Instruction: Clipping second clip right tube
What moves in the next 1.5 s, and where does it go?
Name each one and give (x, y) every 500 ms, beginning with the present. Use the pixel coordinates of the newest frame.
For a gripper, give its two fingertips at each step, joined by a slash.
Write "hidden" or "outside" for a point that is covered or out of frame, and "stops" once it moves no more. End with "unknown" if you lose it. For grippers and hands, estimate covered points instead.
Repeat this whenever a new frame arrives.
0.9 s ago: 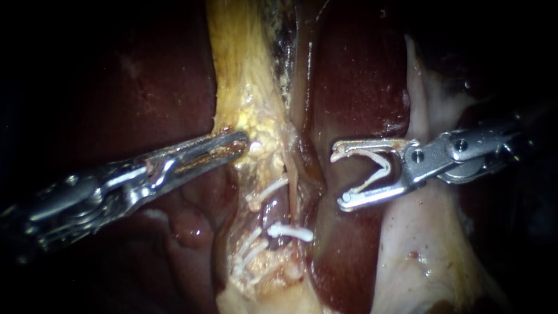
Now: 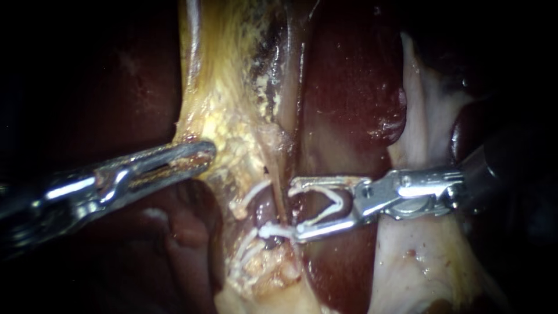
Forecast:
white surgical clip: (322, 204) (287, 220) (279, 229) (277, 223)
right gripper: (292, 182)/(295, 235) (260, 201)/(262, 249) (249, 218)/(252, 250) (249, 219)/(250, 227)

